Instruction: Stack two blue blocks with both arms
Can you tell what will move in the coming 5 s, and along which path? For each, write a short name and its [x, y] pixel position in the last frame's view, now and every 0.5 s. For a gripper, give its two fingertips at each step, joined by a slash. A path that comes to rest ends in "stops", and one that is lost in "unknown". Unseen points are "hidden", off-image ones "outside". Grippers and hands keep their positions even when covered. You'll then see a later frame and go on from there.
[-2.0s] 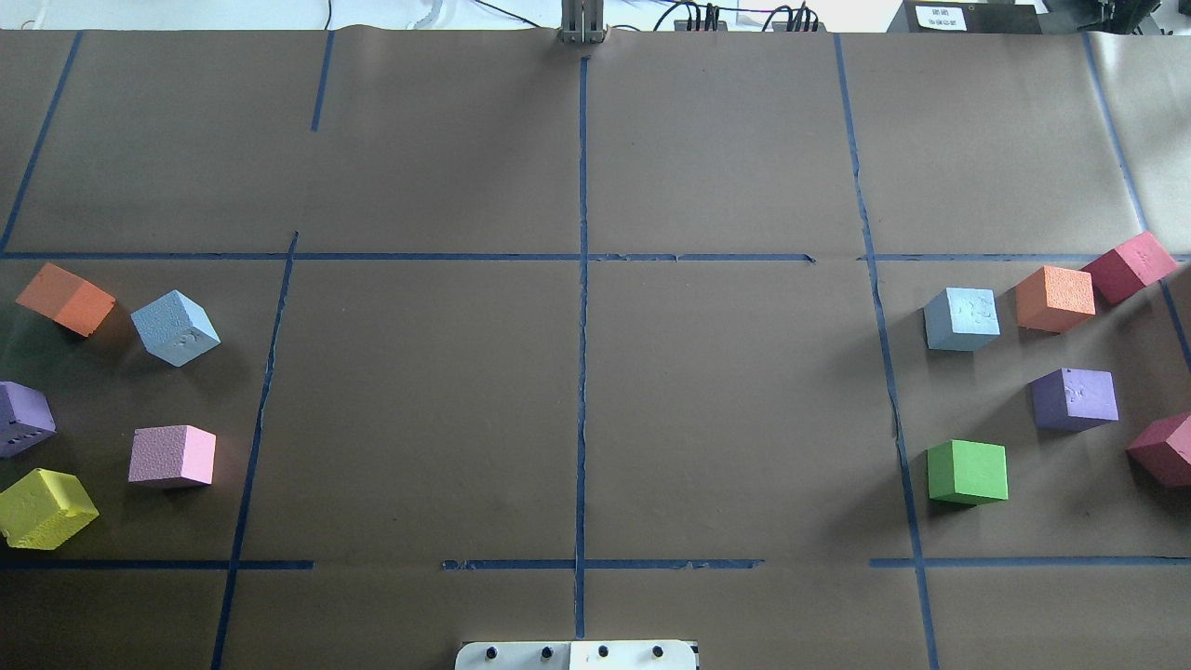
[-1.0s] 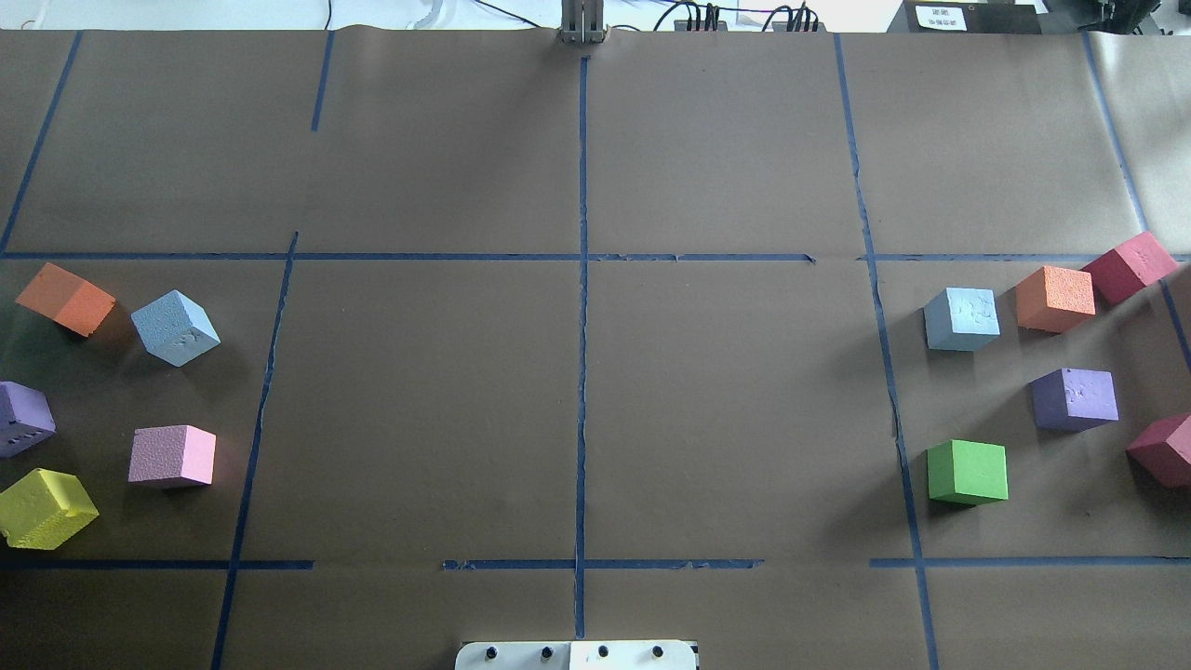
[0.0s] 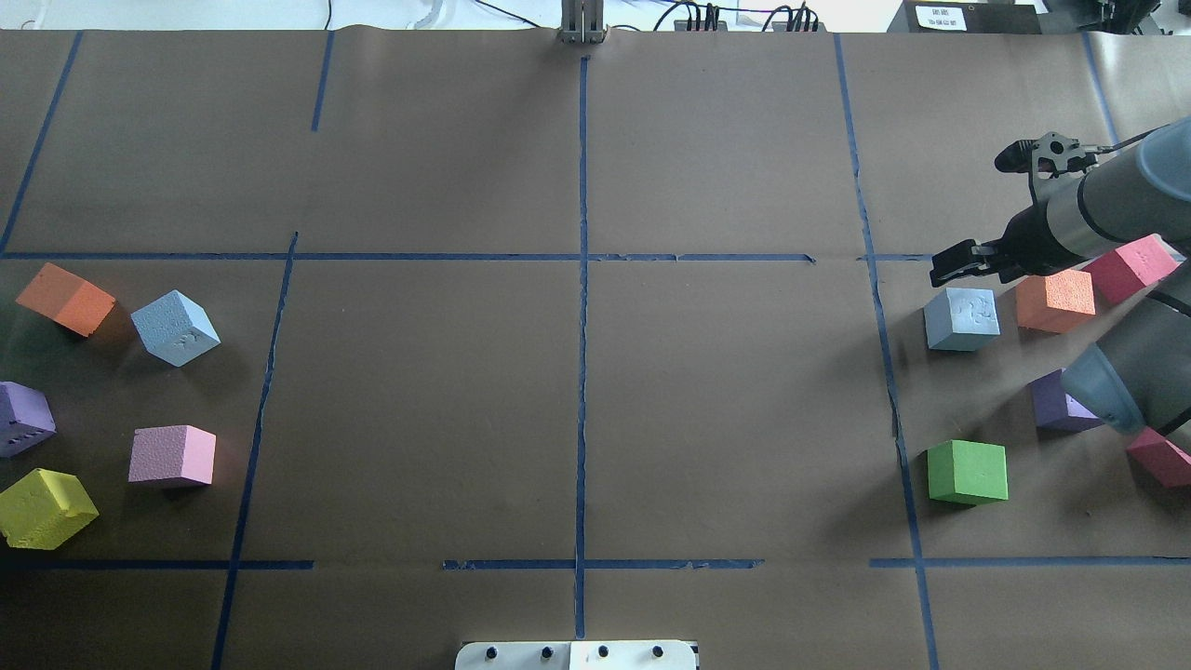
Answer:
light blue foam block: [962, 318] [962, 318] [962, 318] [962, 318] [862, 295] [724, 286] [576, 318] [579, 333] stops
robot's right gripper: [933, 278]/[995, 274] [930, 290]/[993, 285] [932, 308]/[995, 302] [920, 323]/[976, 315] [848, 297]/[884, 291] [639, 285]/[679, 285] [555, 317]/[595, 319] [558, 335]/[599, 336] [544, 301]/[614, 302] [757, 180]/[828, 173] [1078, 185]/[1141, 158]

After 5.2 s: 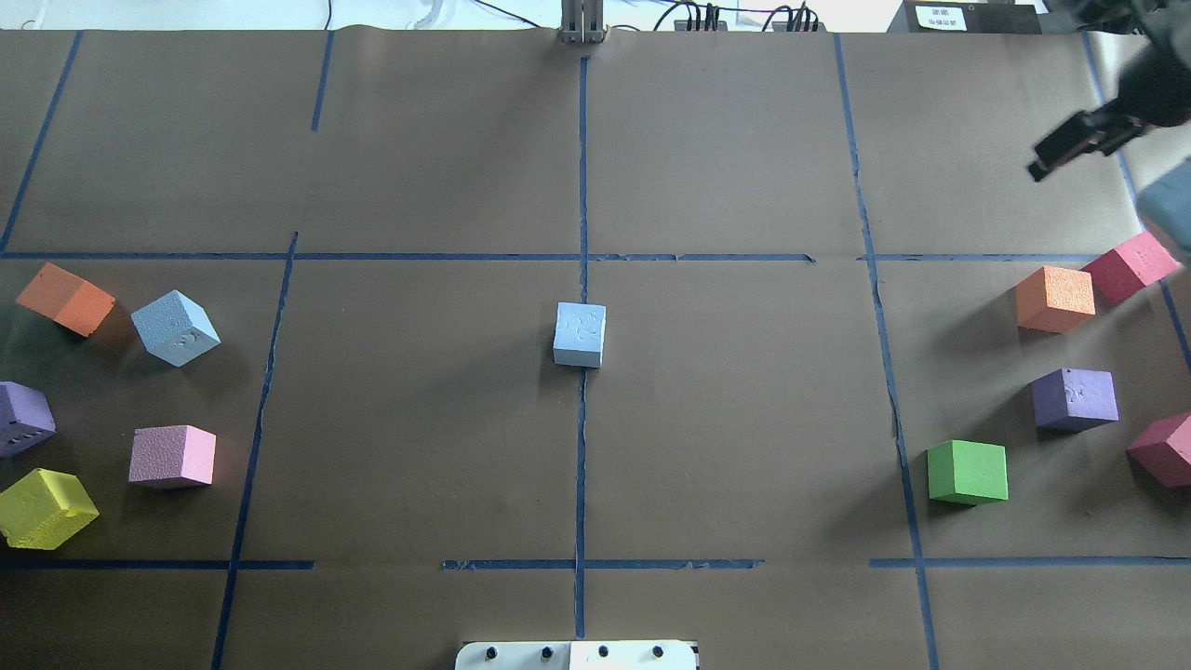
light blue foam block: [175, 328] [175, 328] [175, 328] [175, 328] [175, 328] [174, 325] [200, 307] [268, 273] [425, 309] [534, 309] [574, 309]
robot's left gripper: outside/[20, 251] [138, 273]/[184, 313] [159, 290]/[198, 336] [154, 294]/[190, 341] [149, 299]/[186, 345] [158, 301]/[194, 341] [177, 305]/[202, 331] [253, 266]/[291, 276] [410, 311]/[456, 312] [522, 301]/[567, 302] [552, 306]/[594, 309]
robot's right gripper: [1169, 210]/outside outside outside outside stops

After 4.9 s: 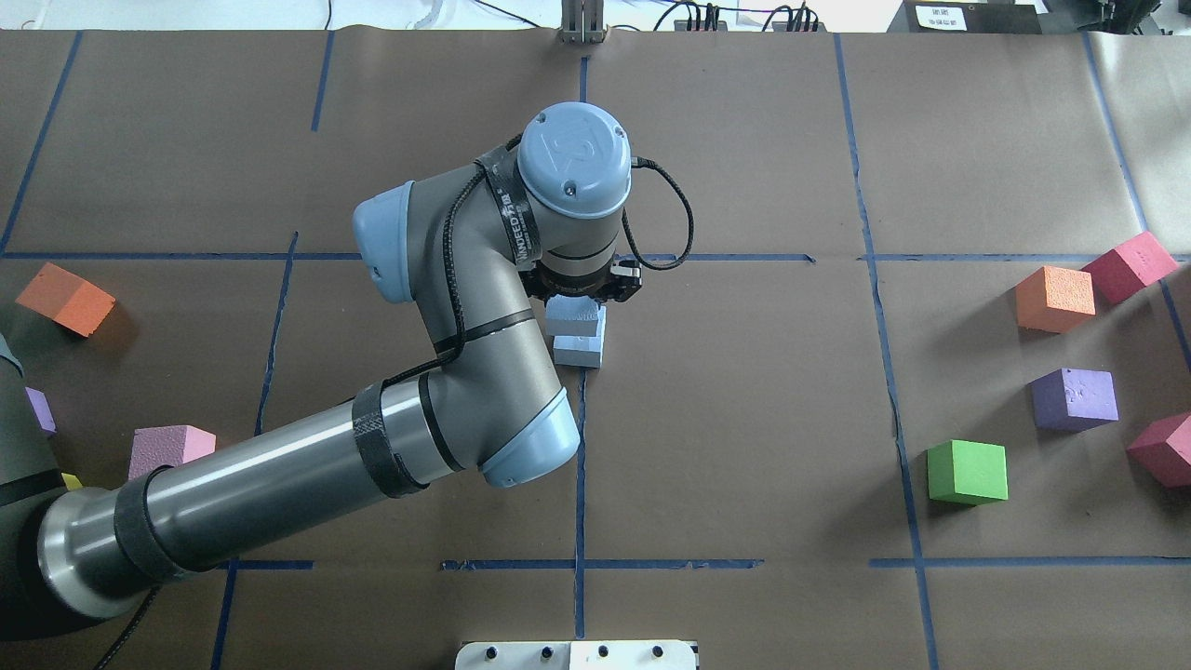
robot's left gripper: [551, 300]/[594, 302] [553, 317]/[595, 322] [561, 316]/[604, 318] [547, 311]/[616, 315] [484, 266]/[563, 273] [160, 233]/[241, 260] outside outside outside outside outside

